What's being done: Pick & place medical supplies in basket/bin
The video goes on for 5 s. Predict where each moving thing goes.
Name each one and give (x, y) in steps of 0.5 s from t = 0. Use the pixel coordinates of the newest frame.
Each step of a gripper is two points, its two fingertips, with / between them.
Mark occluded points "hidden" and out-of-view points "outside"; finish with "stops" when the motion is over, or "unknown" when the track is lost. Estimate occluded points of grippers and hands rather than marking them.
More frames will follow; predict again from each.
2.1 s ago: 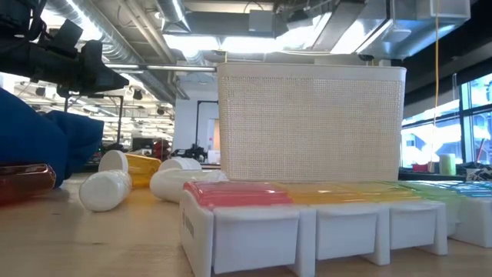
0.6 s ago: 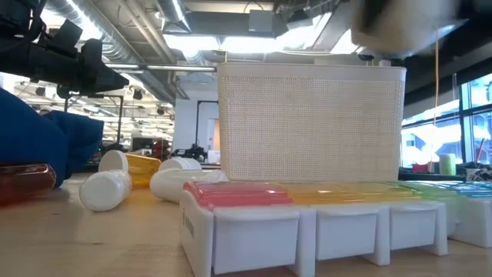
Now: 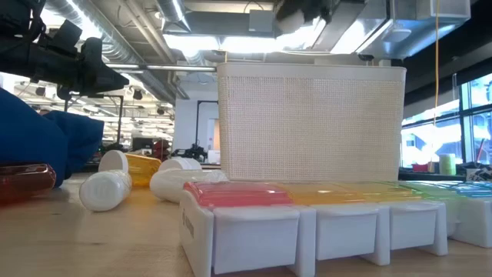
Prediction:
robot's left gripper: (124, 86)/(129, 82) (124, 86)/(129, 82) (124, 86)/(129, 82) (124, 86)/(129, 82) (124, 86)/(129, 82) (124, 86)/(129, 83) (125, 85)/(129, 82) (136, 69)/(135, 63) (162, 25)/(162, 25) (295, 1)/(295, 1) outside
robot's right gripper: (275, 23)/(280, 29) (266, 97)/(268, 99) (251, 122)/(252, 122) (250, 143)/(250, 143) (247, 144)/(248, 144) (241, 104)/(247, 106) (274, 5)/(284, 31) outside outside/(426, 27) outside outside

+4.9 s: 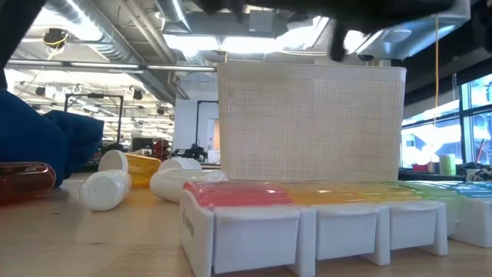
rainbow pill organizer: (337, 223) (337, 223) (337, 223) (337, 223) (331, 223) (313, 223) (276, 223) (254, 223) (254, 223) (245, 223) (216, 224)
white packet with blue print: hidden hidden hidden hidden hidden (479, 182) (460, 182) (450, 182) (450, 182) (447, 182) (445, 182)
robot's left gripper: outside outside outside outside outside (418, 184)/(418, 184) (409, 191)/(409, 191) (382, 212)/(382, 212) (419, 111)/(419, 111) (438, 138)/(439, 138) (410, 184)/(411, 184)
robot's right gripper: outside outside outside outside outside (484, 158)/outside (476, 166)/outside (472, 162)/outside (479, 168)/outside (481, 160)/outside (466, 152)/outside

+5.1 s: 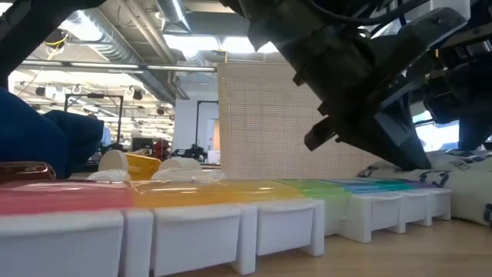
white packet with blue print: (445, 182) (445, 184) (445, 183) (436, 167) (422, 66) hidden (319, 28) hidden hidden hidden hidden
robot's left gripper: (415, 188)/(415, 188) (416, 201)/(416, 201) (422, 193)/(426, 193) (411, 83)/(419, 77) outside outside outside outside (185, 14)/(186, 11) stops
robot's right gripper: (457, 147)/(489, 190) (457, 163)/(489, 206) (475, 170)/(490, 198) (474, 163)/(484, 187) (417, 40)/(413, 70) outside outside (309, 60)/(311, 57) (313, 115)/(308, 110) (316, 147)/(308, 141) (317, 148)/(306, 139)

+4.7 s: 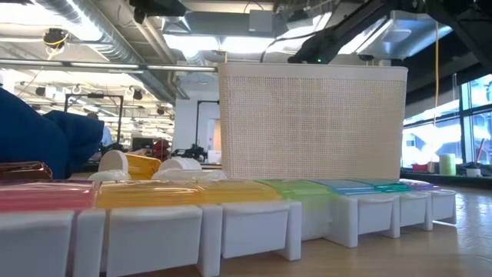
robot's left gripper: (185, 14)/(186, 11) (185, 14)/(186, 11) (185, 14)/(186, 11) outside outside (185, 38)/(184, 34) (167, 87)/(157, 78) (123, 101)/(115, 102) (139, 104)/(136, 108) (144, 111)/(133, 116) (151, 112)/(139, 117)
robot's right gripper: (315, 148)/(306, 141) (317, 142)/(305, 133) (287, 88)/(285, 77) (275, 17)/(274, 28) outside/(307, 10) outside/(280, 20) (303, 25)/(296, 64) (296, 32)/(291, 67) (272, 69)/(280, 88) (274, 85)/(285, 99) (277, 88)/(288, 101)

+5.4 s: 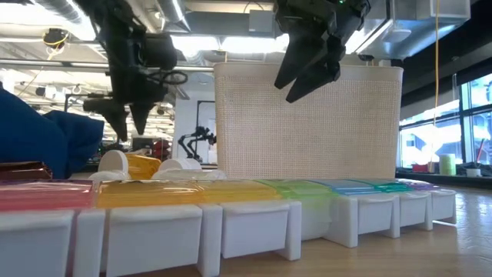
small white container: hidden hidden hidden (169, 78) (238, 67) hidden hidden hidden hidden hidden hidden
robot's left gripper: (142, 135)/(127, 142) (141, 161)/(123, 167) (123, 156)/(118, 158) (179, 64)/(179, 64) (246, 49)/(247, 48) (257, 103)/(258, 104) (255, 131)/(256, 133) (253, 124)/(253, 130) (252, 113)/(252, 120) (247, 75)/(249, 82) outside
robot's right gripper: (277, 88)/(288, 101) (277, 88)/(290, 102) (288, 95)/(299, 108) (300, 100)/(309, 113) (344, 111)/(350, 125) (345, 105)/(356, 124) (342, 104)/(354, 123) (343, 104)/(355, 123) (348, 104)/(359, 124) (351, 101)/(356, 122) (284, 41)/(279, 69)

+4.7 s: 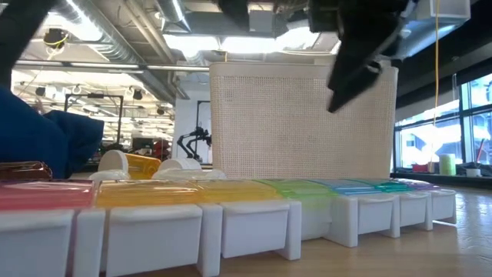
amber pill bottle with white cap: (131, 169) (131, 169) (131, 169) (131, 169) (131, 169) (131, 169) (130, 169) (128, 169) (128, 169) (127, 169) (113, 169)
robot's left gripper: (243, 27)/(249, 29) outside (177, 3)/outside (177, 62)/(180, 52) (177, 114)/(180, 112) (188, 155)/(190, 155) (182, 175)/(182, 175) (177, 177)/(177, 177) (201, 165)/(201, 165) (178, 176)/(178, 176) (155, 182)/(155, 182)
robot's right gripper: (330, 90)/(330, 111) (261, 19)/(259, 50) (247, 32)/(248, 54) (245, 32)/(249, 57) (219, 70)/(227, 94) (203, 88)/(215, 111) (207, 94)/(219, 118) (213, 98)/(227, 126) (211, 96)/(227, 125) (212, 98)/(231, 129) (206, 158)/(239, 187)

